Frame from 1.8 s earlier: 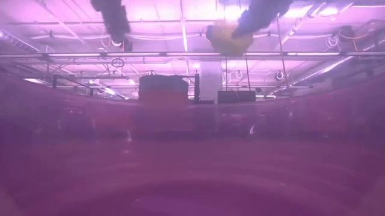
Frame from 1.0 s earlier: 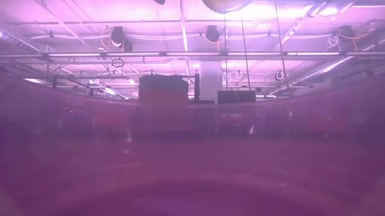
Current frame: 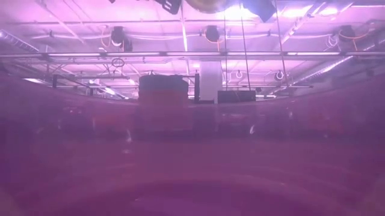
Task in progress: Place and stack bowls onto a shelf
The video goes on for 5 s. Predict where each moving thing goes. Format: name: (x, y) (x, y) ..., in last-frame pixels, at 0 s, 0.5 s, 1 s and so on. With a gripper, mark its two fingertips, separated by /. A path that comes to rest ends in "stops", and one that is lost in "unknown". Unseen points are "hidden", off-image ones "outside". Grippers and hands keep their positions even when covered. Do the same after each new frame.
yellow translucent bowl: (209, 0) (209, 0) (209, 0) (209, 0) (209, 0) (208, 0) (207, 0) (203, 0) (197, 0) (174, 2) (135, 23)
robot's left gripper: outside outside outside outside outside outside outside outside outside outside (127, 7)/(127, 7)

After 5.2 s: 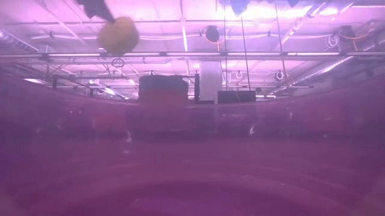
yellow translucent bowl: (118, 36) (111, 57) (103, 78) (102, 94) (101, 110) stops
robot's left gripper: (115, 23)/(115, 23) (107, 49)/(107, 49) (111, 70)/(111, 70) (110, 84)/(110, 84) (109, 102)/(109, 102) (117, 99)/(118, 98) (129, 60)/(130, 57) (125, 18)/(123, 12) (120, 12)/(118, 3) (107, 32)/(103, 23) (124, 16)/(120, 7)
robot's right gripper: outside outside outside outside outside outside outside/(228, 3) (238, 17)/(234, 22) (246, 19)/(242, 24) (251, 13)/(248, 18) (252, 10)/(247, 15)

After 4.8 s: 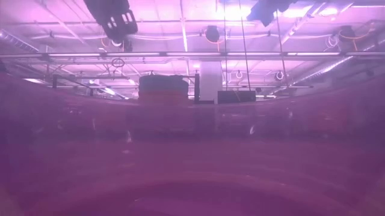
purple translucent bowl: (192, 150) (192, 150) (192, 150) (192, 150) (192, 150) (192, 149) (178, 135) (124, 81) (140, 51) (119, 64) (107, 78)
robot's left gripper: (102, 23)/(96, 13) (123, 17)/(122, 4) (111, 40)/(109, 20) (111, 91)/(110, 77) (133, 84)/(134, 69) (135, 111)/(137, 99) (121, 143)/(121, 137) (117, 115)/(117, 115) (124, 59)/(124, 59) (97, 59)/(97, 59) (93, 73)/(93, 73)
robot's right gripper: (251, 10)/(248, 16) (253, 11)/(248, 16) (254, 12)/(249, 16) (259, 10)/(253, 14) (260, 8)/(254, 13) (261, 8)/(255, 12) (262, 7)/(256, 12) (262, 7)/(256, 11) (261, 7)/(255, 11) (254, 0)/(249, 4) outside/(248, 2)

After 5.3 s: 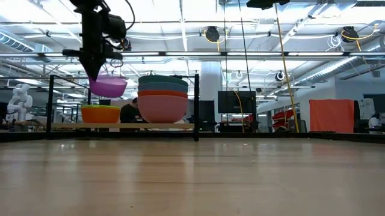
purple translucent bowl: (108, 86) (102, 100) (104, 107) stops
robot's left gripper: (95, 82)/(95, 82) (89, 98)/(89, 98) (90, 98)/(95, 98) (107, 88)/(111, 86) (104, 52)/(109, 48) (98, 38)/(102, 34) stops
robot's right gripper: outside/(248, 2) outside/(248, 2) outside/(248, 3) (284, 22)/(279, 27) (362, 20)/(352, 31) outside outside outside outside outside outside

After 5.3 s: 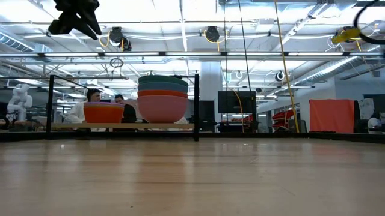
yellow translucent bowl: hidden (325, 36) (270, 44) (219, 49) (218, 46) (223, 44) (212, 53) (212, 53) (211, 52) (212, 54) (212, 55)
robot's left gripper: (99, 39)/(102, 35) (99, 19)/(101, 15) (101, 16)/(103, 11) (120, 14)/(120, 9) outside (176, 0)/outside (179, 27)/(181, 22) (193, 32)/(196, 28) (192, 32)/(195, 29) (186, 39)/(190, 36) (187, 29)/(191, 25)
robot's right gripper: outside (372, 63)/(372, 63) (255, 43)/(255, 43) (216, 51)/(216, 51) (213, 48)/(213, 48) (217, 50)/(217, 50) (213, 47)/(213, 47) (213, 45)/(213, 45) (212, 44)/(212, 44) (211, 42)/(211, 42) (212, 47)/(212, 47)

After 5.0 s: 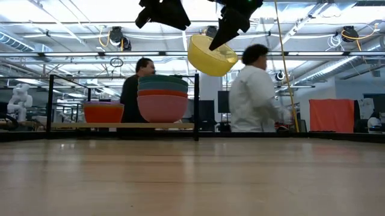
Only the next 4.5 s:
yellow translucent bowl: (212, 55) (208, 53) (207, 53) (208, 55) (205, 53) (195, 44) (185, 36) (163, 36) (123, 49) (106, 63)
robot's left gripper: (187, 29)/(191, 25) (189, 29)/(193, 25) (187, 32)/(190, 29) (186, 42)/(190, 39) (187, 48)/(190, 45) (189, 53)/(189, 53) (188, 38)/(188, 38) (149, 27)/(149, 27) (100, 44)/(100, 44) (89, 52)/(89, 52)
robot's right gripper: (212, 47)/(212, 47) (208, 45)/(208, 45) (208, 45)/(208, 45) (206, 42)/(206, 42) (205, 41)/(205, 41) (203, 39)/(203, 39) (200, 19)/(201, 19) outside outside outside

